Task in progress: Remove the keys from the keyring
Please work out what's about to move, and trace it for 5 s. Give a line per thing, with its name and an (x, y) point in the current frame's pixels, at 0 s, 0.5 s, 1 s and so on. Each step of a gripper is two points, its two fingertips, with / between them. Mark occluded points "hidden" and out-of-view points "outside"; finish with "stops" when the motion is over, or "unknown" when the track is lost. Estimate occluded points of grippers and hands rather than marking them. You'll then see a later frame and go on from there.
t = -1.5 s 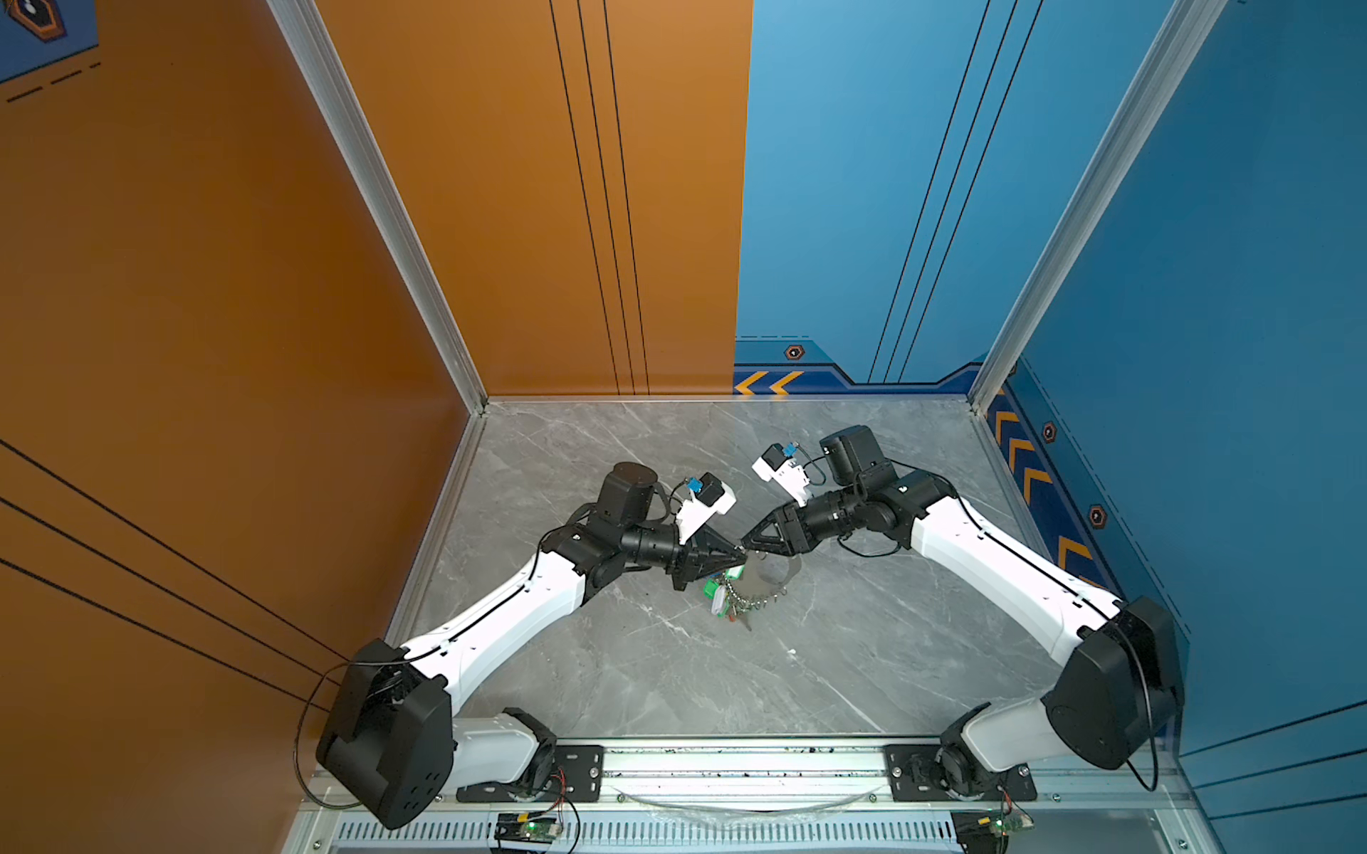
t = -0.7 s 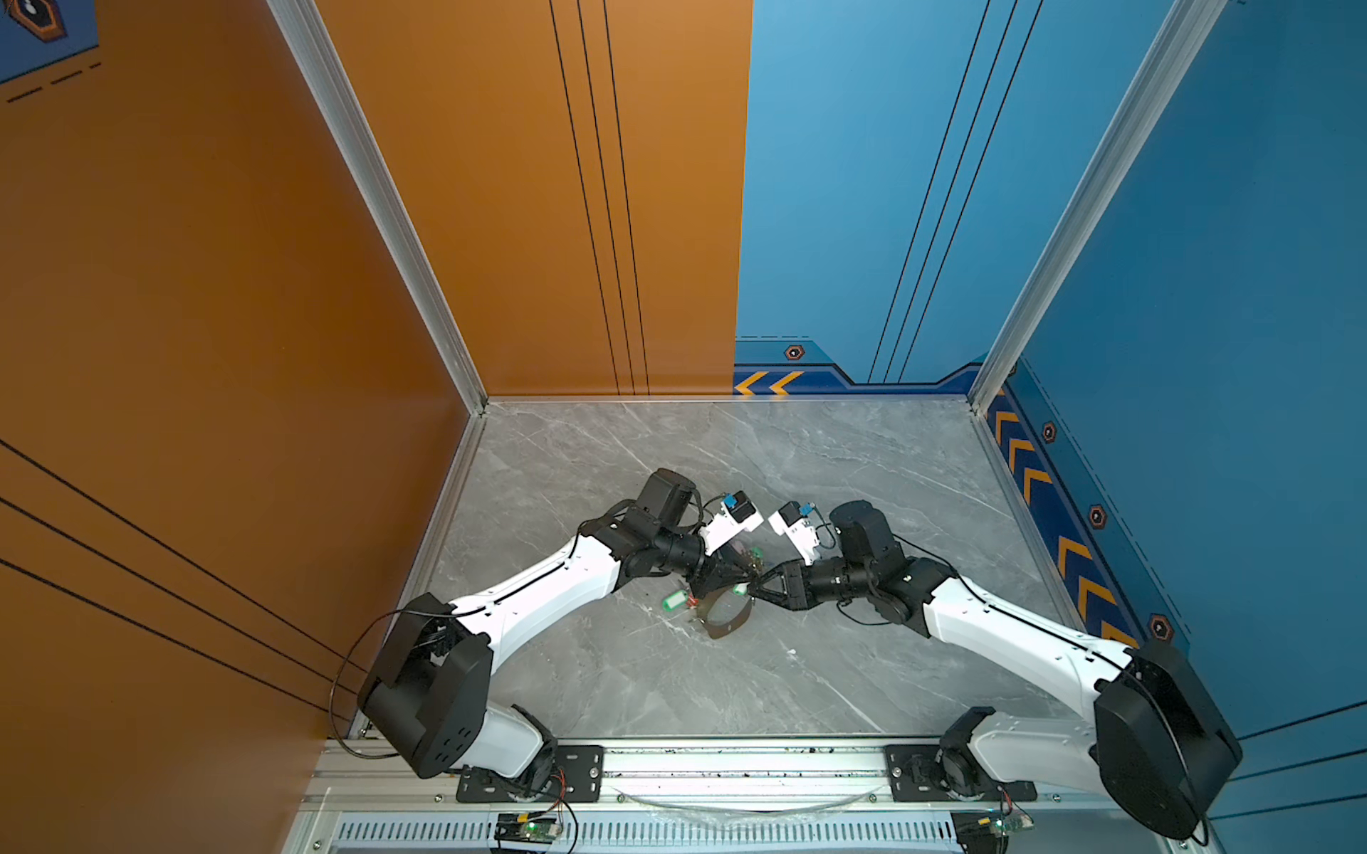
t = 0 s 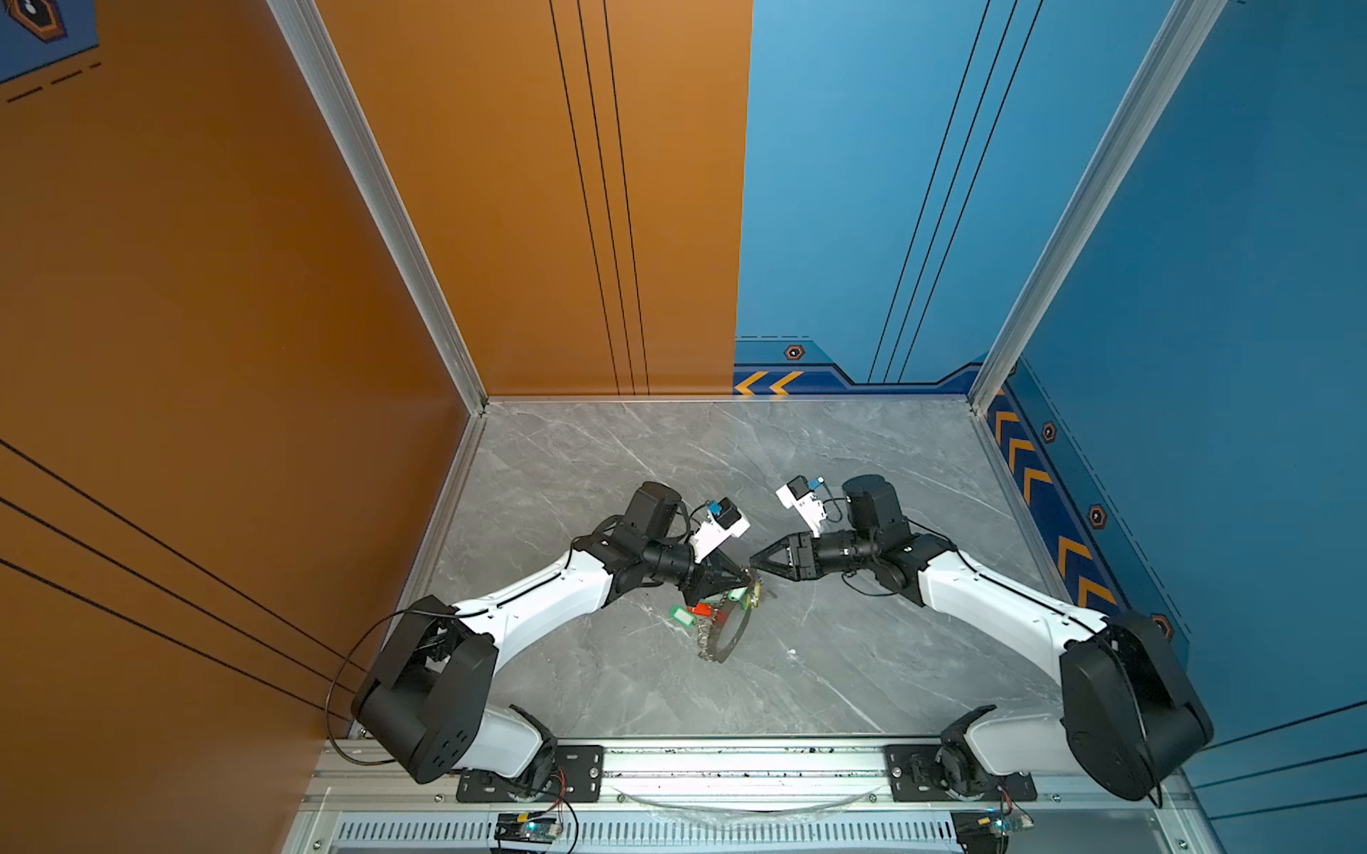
large metal keyring with colored key tags: (728, 619) (735, 621) (742, 623) (748, 621) (750, 617) (753, 614) (765, 608) hidden (752, 576) (734, 570) (732, 572)
key with green tag: (739, 591) (735, 590) (731, 589) (731, 589) (727, 589) (722, 590) (721, 591) (719, 571) (718, 547) stops
robot's left gripper: (748, 580)/(749, 582) (747, 583)/(748, 584) (742, 579)/(743, 581) (739, 578)/(740, 579) (739, 577)/(739, 579) (731, 581)/(732, 582) (729, 583)/(730, 584) (721, 568)/(722, 568) (710, 528)/(722, 543) (702, 526)/(713, 536) (709, 518)/(715, 523)
robot's right gripper: (751, 562)/(759, 560) (740, 564)/(744, 560) (739, 567)/(743, 564) (742, 568)/(744, 567) (740, 563)/(740, 563) (722, 561)/(722, 561) (726, 568)/(726, 567) (716, 548)/(717, 548) (728, 534)/(729, 533) stops

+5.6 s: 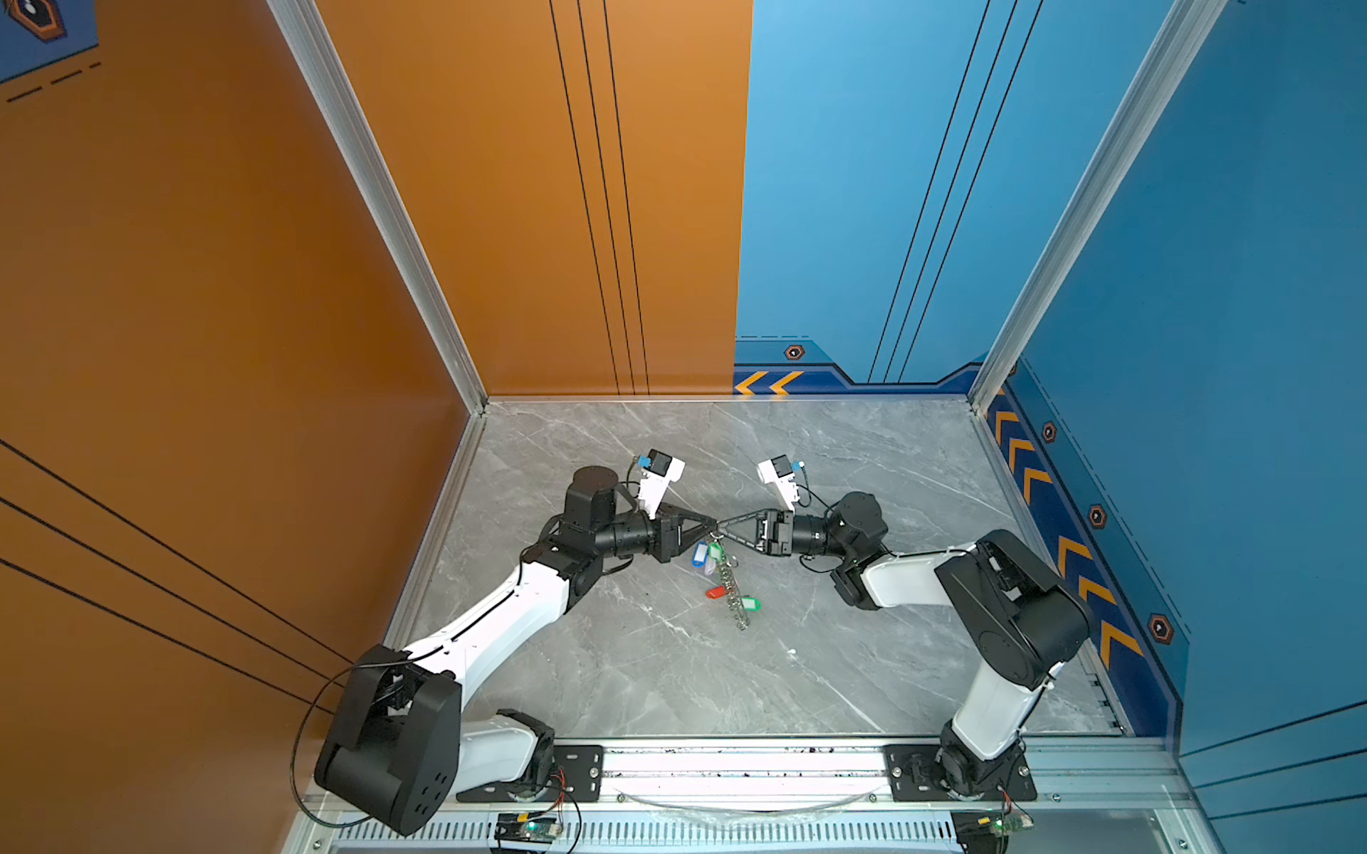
large metal keyring with colored key tags: (728, 574) (722, 574) (728, 579) (723, 582) (731, 587) (733, 587) (731, 570) (737, 574) (744, 578) (751, 584) (759, 600)
robot's left gripper: (711, 522)/(715, 524) (717, 522)/(717, 522) (711, 532)/(711, 532) (704, 532)/(704, 532) (705, 542)/(705, 542) (706, 543)/(706, 543) (711, 543)/(711, 543) (714, 555)/(714, 555) (692, 548)/(700, 548) stops
robot's right gripper: (718, 527)/(718, 527) (720, 524)/(720, 524) (738, 503)/(739, 503) (720, 546)/(730, 536) (707, 564)/(719, 549) (703, 562)/(716, 548) (717, 553)/(728, 542) (739, 531)/(746, 526) (739, 536)/(747, 531) (728, 527)/(745, 523) (721, 539)/(730, 536)

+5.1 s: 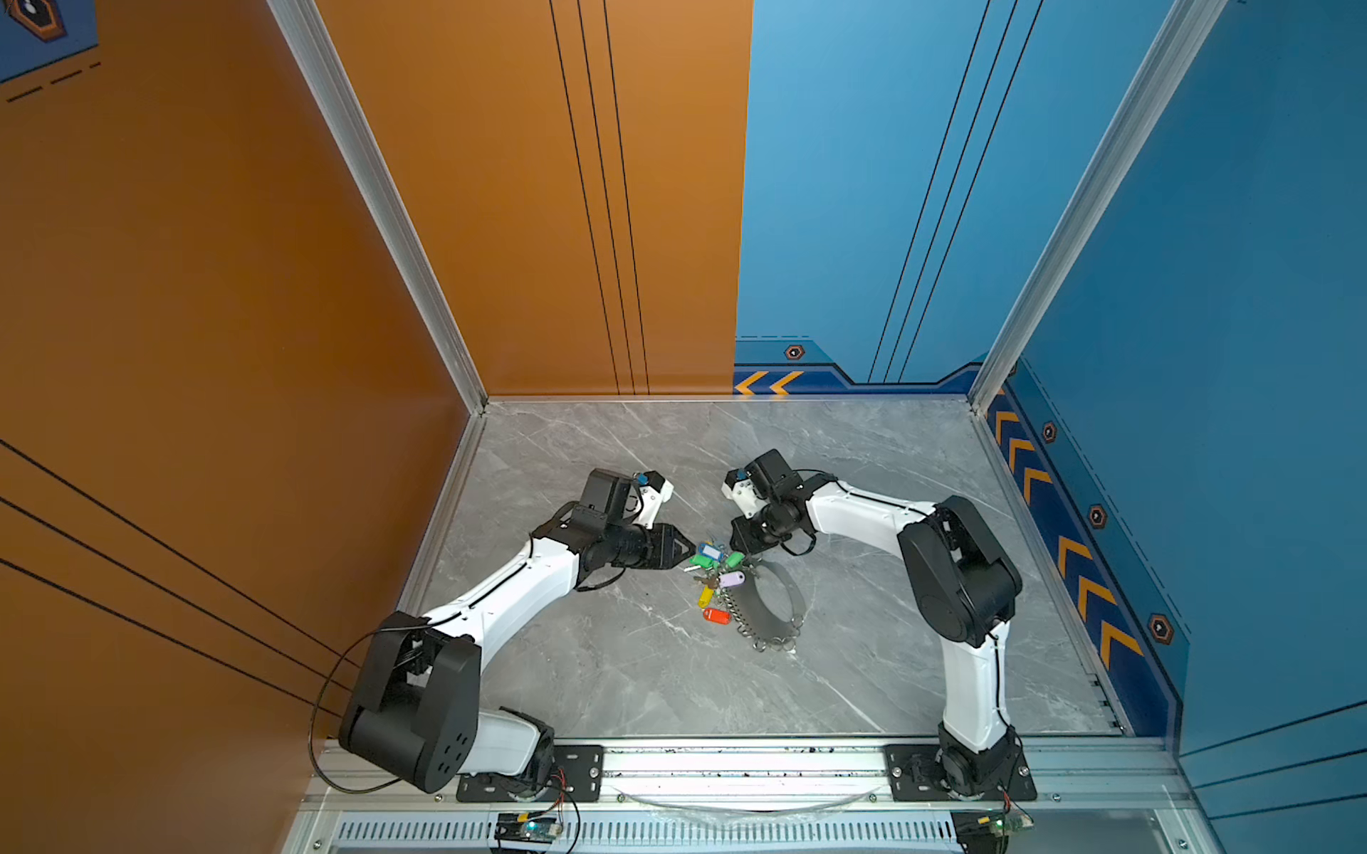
key with green tag: (735, 559) (748, 562) (749, 566) (760, 566) (767, 559) hidden hidden hidden hidden hidden hidden
robot's left gripper: (682, 551)/(694, 551) (684, 550)/(696, 550) (686, 550)/(698, 550) (680, 554)/(692, 554) (681, 550)/(692, 550) (689, 544)/(702, 545) (748, 529)/(757, 537) (746, 546)/(753, 557) (740, 537)/(748, 548) (750, 548)/(750, 548) (747, 549)/(747, 549)
robot's right gripper: (732, 546)/(739, 543) (750, 549)/(764, 544) (740, 552)/(762, 550) (752, 565)/(769, 563) (770, 555)/(772, 554) (764, 539)/(765, 539) (759, 551)/(760, 550) stops

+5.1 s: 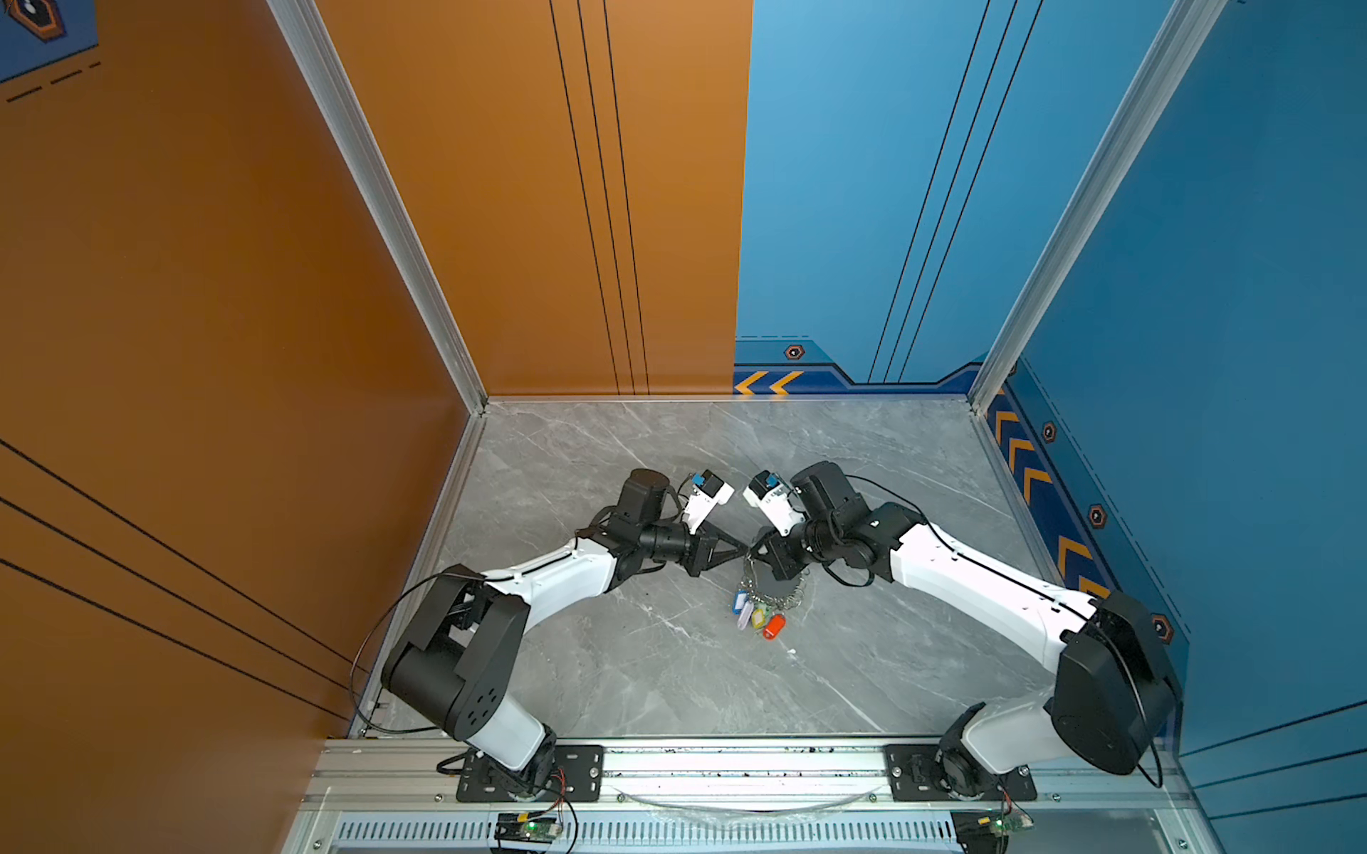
large metal keyring with colored key tags: (769, 585) (748, 555) (722, 534) (636, 542) (639, 557) (634, 550) stops
key with green tag: hidden (758, 557) (784, 534) hidden (807, 534) (812, 535) (815, 537) (817, 540) stops
robot's left gripper: (745, 549)/(745, 549) (735, 529)/(735, 529) (702, 511)/(702, 511) (648, 509)/(648, 509) (648, 509)/(648, 509) (648, 495)/(648, 495) (624, 488)/(648, 486) (609, 514)/(637, 514) (575, 535)/(611, 533) (519, 538)/(573, 526) (509, 541)/(562, 529)
robot's right gripper: (754, 552)/(755, 552) (756, 553)/(757, 553) (788, 526)/(789, 526) (819, 528)/(821, 528) (813, 524)/(816, 524) (820, 522)/(838, 523) (833, 514)/(852, 515) (835, 547)/(846, 547) (845, 524)/(861, 524) (890, 507)/(929, 510) (903, 514)/(947, 523)

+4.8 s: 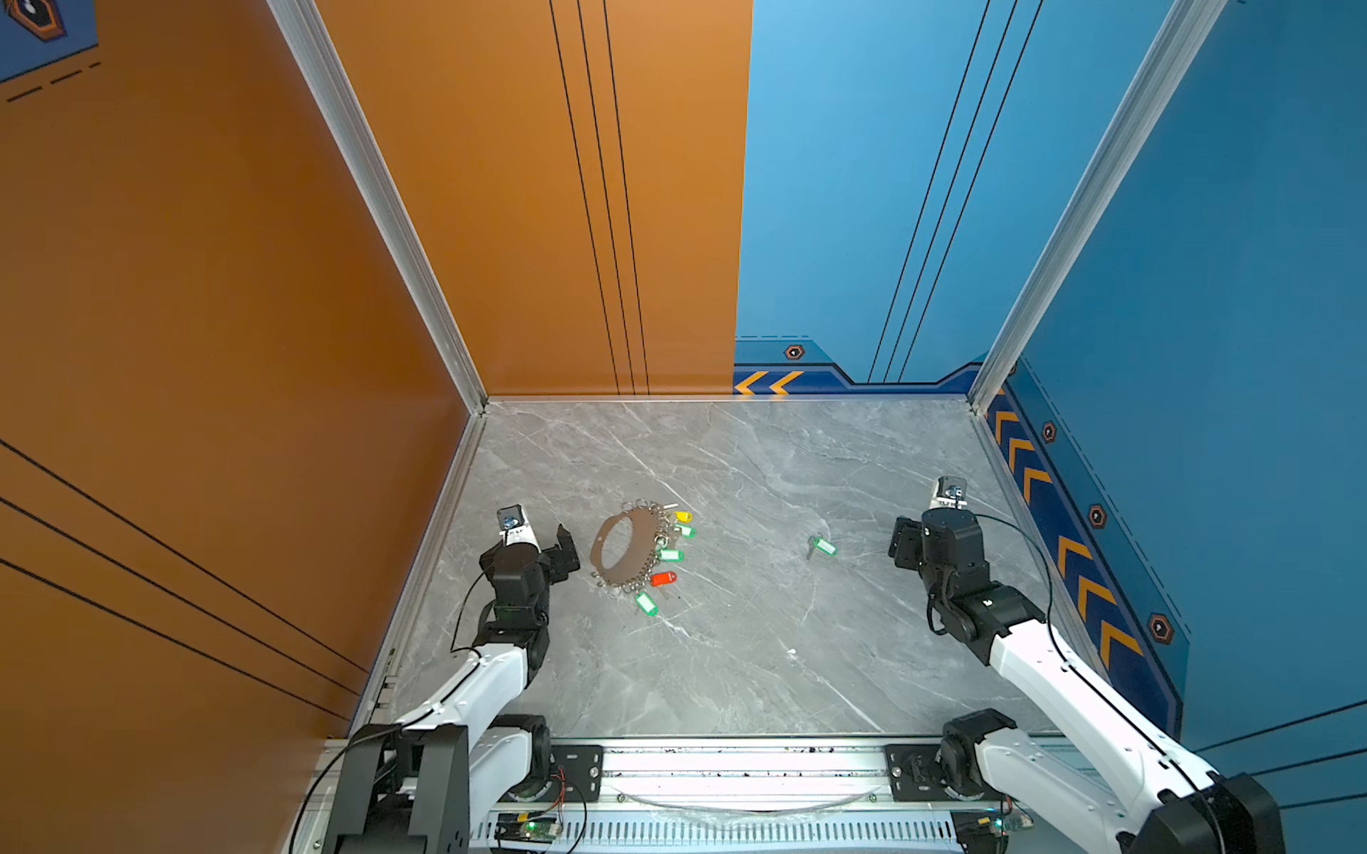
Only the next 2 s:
robot's left gripper: (507, 542)/(560, 529) (511, 531)/(563, 519) (526, 523)/(576, 517) (541, 512)/(591, 512) (542, 512)/(592, 512)

